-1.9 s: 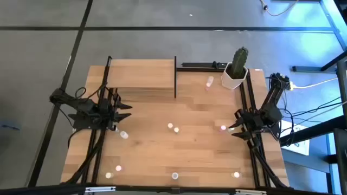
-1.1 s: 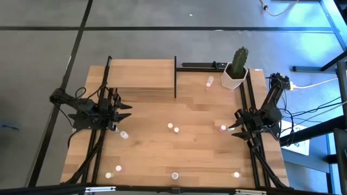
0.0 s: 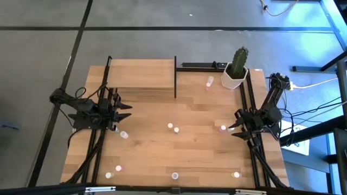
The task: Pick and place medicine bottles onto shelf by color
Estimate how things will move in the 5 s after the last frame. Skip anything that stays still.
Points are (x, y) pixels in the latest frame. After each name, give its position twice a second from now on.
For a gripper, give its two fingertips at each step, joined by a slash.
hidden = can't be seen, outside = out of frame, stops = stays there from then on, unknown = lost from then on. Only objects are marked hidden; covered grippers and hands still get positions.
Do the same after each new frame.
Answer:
robot's left gripper: (132, 108)/(131, 114) (132, 106)/(131, 112) (130, 103)/(129, 109) (136, 112)/(137, 118) (127, 125)/(129, 129) (124, 130)/(126, 135) (122, 136)/(123, 142) (124, 137)/(125, 143) (125, 134)/(126, 140) (124, 134)/(127, 140) (124, 134)/(128, 138)
robot's right gripper: (232, 134)/(229, 128) (232, 134)/(229, 128) (232, 134)/(229, 128) (231, 134)/(229, 128) (231, 129)/(230, 122) (233, 124)/(232, 117) (224, 124)/(224, 116) (218, 126)/(217, 120) (219, 131)/(217, 125) stops

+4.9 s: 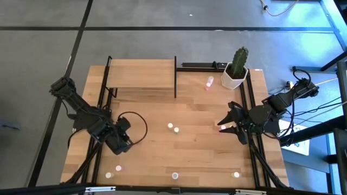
robot's left gripper: (124, 134)/(128, 139) (121, 132)/(127, 139) (121, 132)/(126, 140) (121, 131)/(126, 138) (122, 132)/(127, 139) (123, 134)/(126, 137) (128, 136)/(131, 139) (137, 126)/(139, 129) (134, 102)/(137, 106) (131, 77)/(134, 80) (120, 64)/(124, 66)
robot's right gripper: (219, 131)/(217, 125) (219, 131)/(217, 125) (219, 131)/(217, 125) (219, 131)/(217, 125) (219, 131)/(217, 125) (219, 131)/(217, 125) (219, 131)/(217, 125) (219, 131)/(217, 125) (216, 119)/(216, 112) (215, 110)/(217, 103) (216, 107)/(218, 101)

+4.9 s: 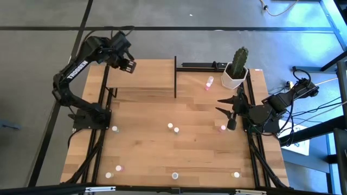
robot's left gripper: (121, 65)/(125, 67) (120, 63)/(125, 65) (115, 61)/(119, 62) (116, 61)/(120, 62) (116, 62)/(120, 63) (116, 67)/(121, 67) (117, 64)/(121, 64) (118, 64)/(122, 63) (118, 64)/(122, 63) (116, 65)/(124, 63) (115, 64)/(125, 62)

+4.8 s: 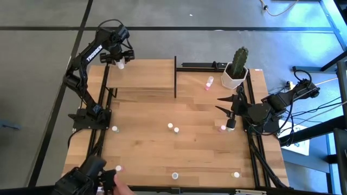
robot's left gripper: (116, 65)/(125, 64) (115, 62)/(125, 61) (123, 59)/(133, 62) (134, 74)/(139, 83) (138, 95)/(142, 104) (141, 101)/(146, 111) (139, 108)/(143, 118) (135, 115)/(138, 127) (138, 119)/(138, 131) (154, 116)/(151, 128) (163, 120)/(160, 130)
robot's right gripper: (215, 106)/(217, 99) (215, 106)/(217, 99) (215, 106)/(217, 99) (215, 106)/(217, 99) (215, 106)/(217, 99) (215, 105)/(217, 99) (206, 110)/(208, 103) (187, 124)/(188, 117) (186, 125)/(187, 119) (188, 125)/(188, 118) (189, 125)/(189, 118)

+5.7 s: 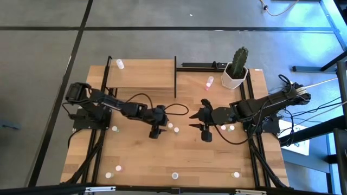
small white-capped medicine bottle: (170, 126) (170, 126) (170, 126) (170, 126) (170, 126) (170, 126) (170, 126) (169, 125) (159, 111) (145, 87) (134, 75)
robot's left gripper: (169, 121)/(166, 130) (172, 122)/(169, 131) (172, 121)/(169, 131) (172, 121)/(170, 130) (172, 121)/(171, 130) (172, 122)/(171, 129) (172, 125)/(171, 129) (171, 123)/(171, 127) (162, 108)/(162, 112) (145, 83)/(148, 87) (132, 70)/(135, 72)
robot's right gripper: (189, 125)/(189, 118) (189, 125)/(189, 118) (189, 125)/(189, 118) (189, 125)/(189, 118) (189, 125)/(189, 118) (189, 125)/(189, 118) (189, 125)/(189, 118) (189, 125)/(189, 118) (189, 125)/(189, 118) (189, 120)/(189, 114) (188, 113)/(189, 106)

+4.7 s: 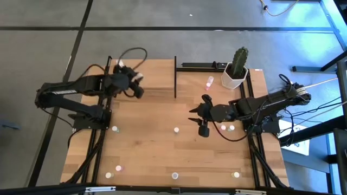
small white-capped medicine bottle: (139, 77) (132, 73) hidden hidden hidden hidden hidden hidden hidden hidden hidden
robot's left gripper: (139, 74)/(142, 77) (129, 70)/(133, 71) (129, 72)/(133, 73) (129, 71)/(132, 72) (128, 66)/(132, 67) (129, 64)/(132, 65) stops
robot's right gripper: (188, 118)/(189, 111) (187, 111)/(189, 104) (187, 107)/(189, 101) (187, 107)/(189, 101) (187, 106)/(189, 99) (189, 100)/(192, 94) (188, 104)/(190, 98) stops

